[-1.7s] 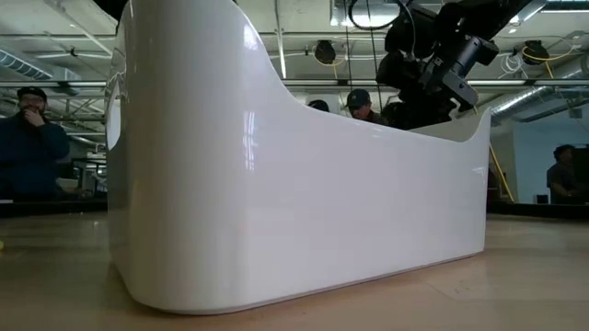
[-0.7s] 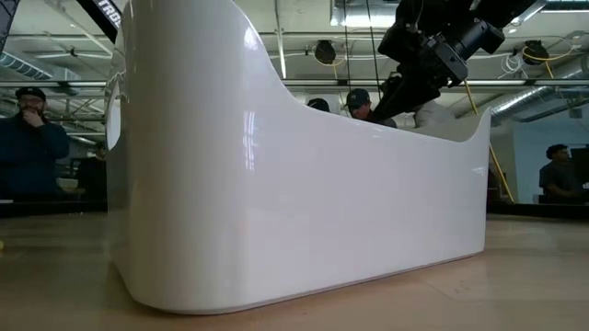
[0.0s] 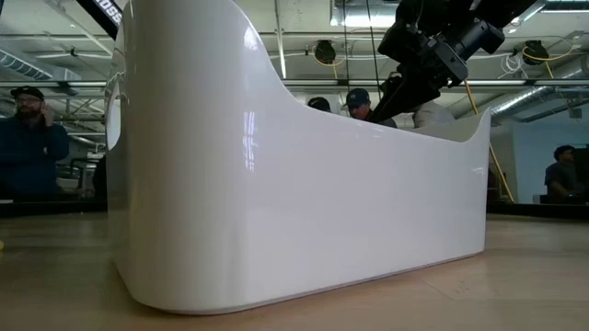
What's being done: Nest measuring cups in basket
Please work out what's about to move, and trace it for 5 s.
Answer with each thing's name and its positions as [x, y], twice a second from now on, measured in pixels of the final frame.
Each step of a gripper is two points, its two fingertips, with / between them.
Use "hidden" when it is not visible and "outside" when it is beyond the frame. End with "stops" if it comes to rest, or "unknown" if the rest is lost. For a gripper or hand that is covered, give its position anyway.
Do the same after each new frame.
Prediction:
robot's left gripper: [171, 196]/[177, 195] [169, 192]/[180, 192] [170, 198]/[177, 198] [166, 205]/[170, 206] [172, 205]/[174, 205] [201, 156]/[203, 156] [232, 130]/[233, 129] [245, 122]/[247, 121] [250, 118]/[252, 117] [252, 117]/[253, 116] [249, 119]/[257, 112]
robot's right gripper: [382, 116]/[373, 119] [382, 116]/[373, 118] [381, 117]/[373, 119] [381, 117]/[373, 119] [380, 116]/[372, 118] [340, 97]/[340, 95] [309, 120]/[310, 111] [291, 141]/[296, 125] [289, 139]/[292, 129] [292, 138]/[293, 133] [299, 145]/[300, 140]

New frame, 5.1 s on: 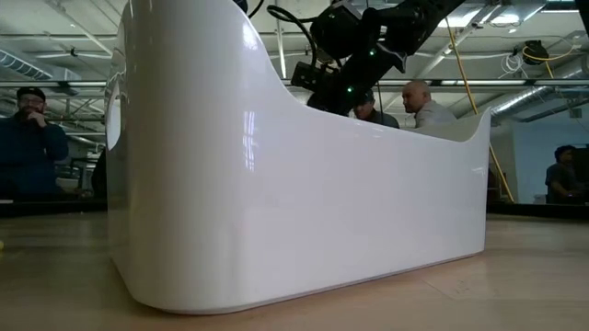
yellow measuring cup: [1, 246] [1, 246] [1, 246] [1, 246] [1, 246] [1, 246] [1, 246] [1, 246] [1, 246] [1, 246] [13, 237]
robot's left gripper: [249, 119]/[258, 112] [243, 83]/[250, 74] [262, 37]/[265, 23] [263, 39]/[266, 25] [263, 39]/[266, 25] [262, 41]/[264, 28] [163, 101]/[162, 86] outside outside outside outside
robot's right gripper: [301, 146]/[302, 141] [340, 123]/[336, 122] [396, 152]/[388, 151] [400, 160]/[392, 159] [401, 177]/[391, 175] [399, 168]/[386, 166] [394, 109]/[384, 111] [394, 94]/[386, 97] stops

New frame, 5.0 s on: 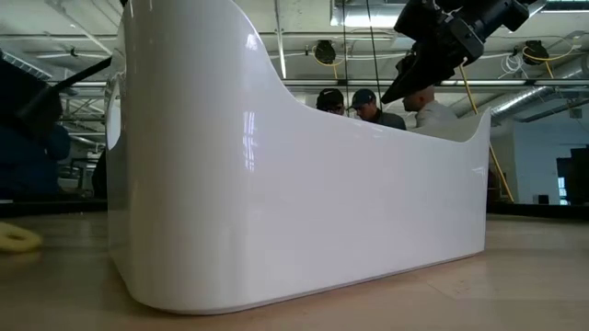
yellow measuring cup: [13, 237] [107, 190] [202, 143] [296, 96] [296, 96] [295, 96] [297, 99] [309, 106] [322, 111] hidden hidden
robot's left gripper: outside [98, 143]/[98, 142] [219, 120]/[220, 120] [270, 125]/[270, 124] [276, 123]/[277, 122] [276, 123]/[276, 122] [275, 126]/[279, 119] [272, 126]/[277, 115] [260, 65]/[264, 55] [276, 61]/[279, 49] [278, 64]/[281, 52]
robot's right gripper: [394, 95]/[386, 98] [390, 99]/[383, 101] [349, 90]/[340, 95] [333, 88]/[320, 99] [325, 96]/[315, 104] [322, 100]/[317, 103] [324, 103]/[319, 106] [330, 111]/[324, 113] [357, 116]/[352, 118] [383, 139]/[378, 141] [382, 149]/[376, 151]

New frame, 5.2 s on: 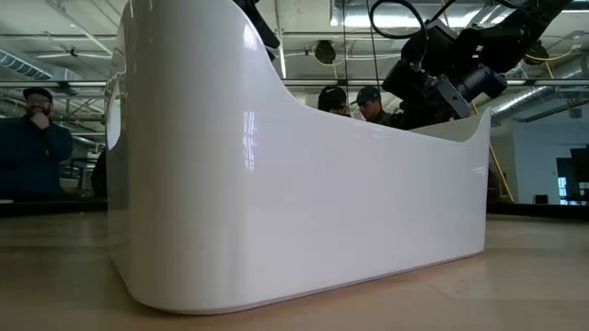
robot's right gripper: [382, 149]/[374, 152] [388, 136]/[373, 145] [378, 148]/[361, 159] [386, 168]/[368, 178] [384, 180]/[367, 183] [388, 183]/[373, 185] [386, 183]/[376, 185] [404, 186]/[386, 189] [394, 175]/[377, 179] [400, 199]/[383, 200] [392, 198]/[379, 198]

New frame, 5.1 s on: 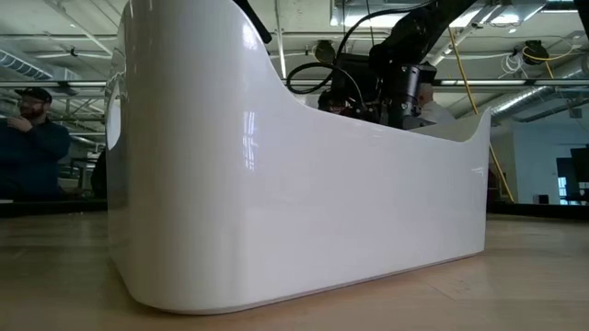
white plastic basket: [281, 175] [281, 175] [281, 175] [281, 175] [281, 175] [281, 175] [281, 175] [286, 174] [292, 174] [298, 174] [302, 174]
stack of purple, red and green measuring cups: hidden hidden hidden hidden hidden [312, 53] [298, 13] hidden hidden hidden hidden
robot's left gripper: [273, 63]/[274, 48] [273, 63]/[274, 48] [272, 64]/[273, 50] [266, 72]/[266, 60] [233, 63]/[233, 52] [210, 97]/[211, 86] [214, 90]/[216, 78] stops
robot's right gripper: [391, 198]/[380, 198] [389, 198]/[382, 198] [390, 198]/[382, 197] [385, 174]/[377, 174] [387, 145]/[378, 146] [373, 64]/[359, 71] [386, 34]/[366, 47] [379, 105]/[356, 115] [376, 195]/[353, 197] [388, 188]/[354, 194] [399, 141]/[351, 158]

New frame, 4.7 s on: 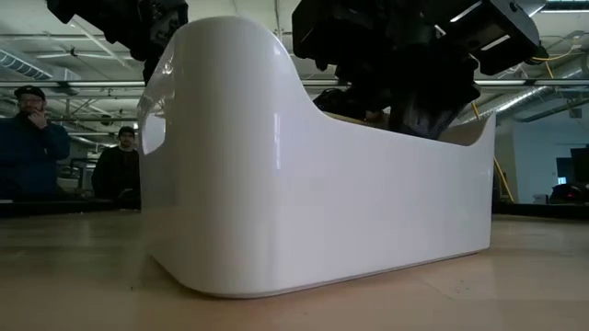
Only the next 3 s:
robot's left gripper: [214, 89]/[215, 76] [214, 89]/[214, 75] [187, 10]/[187, 9] [180, 35]/[180, 35] [179, 79]/[179, 79] [177, 90]/[176, 89] [177, 92]/[176, 90]
robot's right gripper: [401, 190]/[358, 198] [385, 84]/[340, 108] outside [441, 1]/[441, 1] [448, 58]/[448, 58] [450, 63]/[450, 63] [450, 64]/[450, 64]

